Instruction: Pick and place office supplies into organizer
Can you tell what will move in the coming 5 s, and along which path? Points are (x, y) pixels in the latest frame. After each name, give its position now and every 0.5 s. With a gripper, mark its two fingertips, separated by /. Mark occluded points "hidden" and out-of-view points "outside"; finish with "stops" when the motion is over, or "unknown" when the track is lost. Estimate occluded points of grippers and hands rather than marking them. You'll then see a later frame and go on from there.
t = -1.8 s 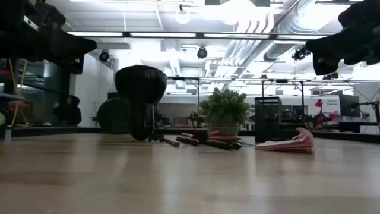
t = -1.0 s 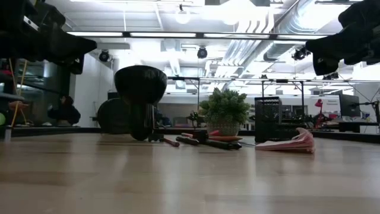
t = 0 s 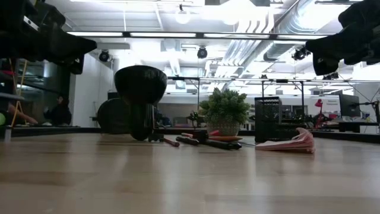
robot's left gripper: (95, 37)/(95, 37) (95, 37)/(95, 37) (95, 37)/(95, 37) (95, 37)/(95, 37) (100, 39)/(100, 39) (100, 40)/(100, 40) (100, 26)/(100, 26) (107, 37)/(107, 37) (111, 41)/(111, 41) stops
robot's right gripper: (305, 47)/(305, 47) (305, 47)/(305, 47) (305, 47)/(305, 47) (304, 47)/(304, 47) (306, 43)/(306, 43) (298, 34)/(298, 34) (279, 10)/(279, 10) (283, 58)/(279, 57) (311, 105)/(294, 103) (316, 128)/(298, 124) (319, 141)/(290, 134)

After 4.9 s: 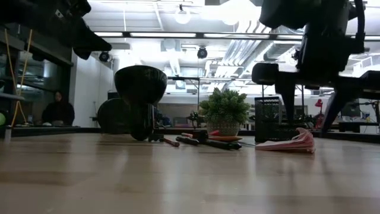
pink sticky note pad: (287, 143) (285, 143) (283, 144) (282, 118) (281, 91) (281, 74) (282, 91) (283, 102) hidden hidden hidden
orange pencil: (211, 137) (211, 137) (210, 137) (207, 137) (203, 136) stops
robot's right gripper: (319, 138)/(290, 132) (311, 144)/(301, 142) (301, 137)/(301, 136) (290, 73)/(290, 73) (286, 55)/(286, 55) (286, 70)/(286, 70) (281, 88)/(281, 88) (286, 108)/(286, 108) (286, 112)/(286, 111) (288, 111)/(286, 110) (262, 82)/(261, 82)

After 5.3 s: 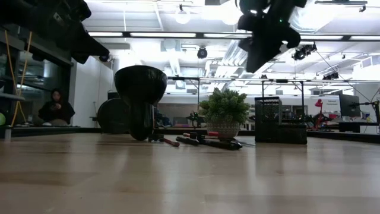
robot's left gripper: (108, 46)/(108, 46) (108, 46)/(108, 46) (108, 47)/(108, 47) (108, 47)/(108, 47) (108, 47)/(108, 47) (108, 47)/(108, 47) (106, 50)/(106, 50) (106, 50)/(106, 50) (105, 50)/(105, 50) stops
robot's right gripper: (250, 74)/(246, 74) (224, 93)/(216, 90) (203, 107)/(195, 102) (197, 108)/(190, 103) (198, 111)/(186, 102) (197, 116)/(186, 107) (198, 131)/(188, 124) (197, 131)/(187, 124) (193, 139)/(183, 132) (193, 148)/(189, 145) (192, 144)/(191, 143)

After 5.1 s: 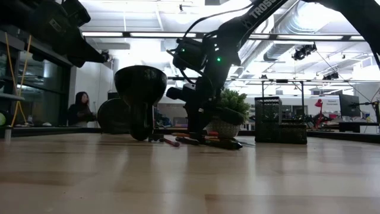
orange pencil: (195, 136) (189, 125) (195, 109) (211, 62) (230, 48) (246, 65) (256, 87) (265, 107) (268, 114) stops
robot's right gripper: (190, 139)/(189, 139) (190, 126)/(189, 125) (195, 108)/(194, 108) (207, 56)/(206, 56) (232, 47)/(231, 47) (247, 60)/(247, 60) (256, 79)/(256, 79) (254, 81)/(260, 84) (241, 49)/(244, 53) (230, 68)/(228, 70) (211, 100)/(211, 98)

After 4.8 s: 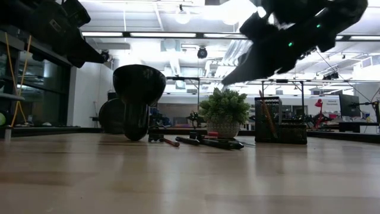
red eraser: (213, 134) (212, 135) (212, 136) (211, 137) (212, 137) (211, 130) (232, 101) (284, 93) (295, 108) (296, 124) (297, 130)
black binder clip: (197, 137) (199, 136) (200, 136) (201, 135) (201, 128) (202, 134) stops
black pen: (216, 144) (215, 144) (215, 144) (214, 144) (206, 144) stops
black marker: (229, 144) (229, 144) (229, 144) (229, 144) (217, 142) (220, 143) stops
robot's right gripper: (221, 84)/(219, 84) (212, 119)/(211, 115) (209, 131)/(209, 126) (212, 136)/(211, 132) (214, 137)/(214, 137) (214, 126)/(214, 126) (231, 87)/(231, 87) (291, 79)/(291, 79) (292, 103)/(292, 103) (292, 109)/(292, 107) (280, 82)/(279, 81)

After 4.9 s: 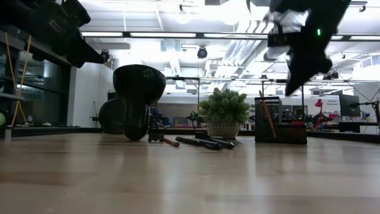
black binder clip: (202, 136) (202, 136) (202, 136) (202, 136) (202, 136) (202, 136) (202, 136) (204, 131) (208, 125) (220, 107) (271, 89)
black pen: (188, 141) (188, 141) (188, 141) (188, 141) (188, 141) (188, 141) (188, 141) (185, 141) (182, 140) stops
black pen: (207, 144) (207, 144) (207, 144) (207, 144) (207, 144) (207, 144) (207, 144) (204, 144) (201, 144) stops
robot's right gripper: (286, 95)/(285, 92) (255, 68)/(253, 69) (225, 101)/(222, 100) (225, 122)/(220, 121) (222, 129)/(217, 127) (219, 134)/(214, 132) (217, 136)/(212, 134) (218, 142)/(214, 140) (218, 142)/(218, 142) (226, 110)/(226, 110) (288, 86)/(288, 86)

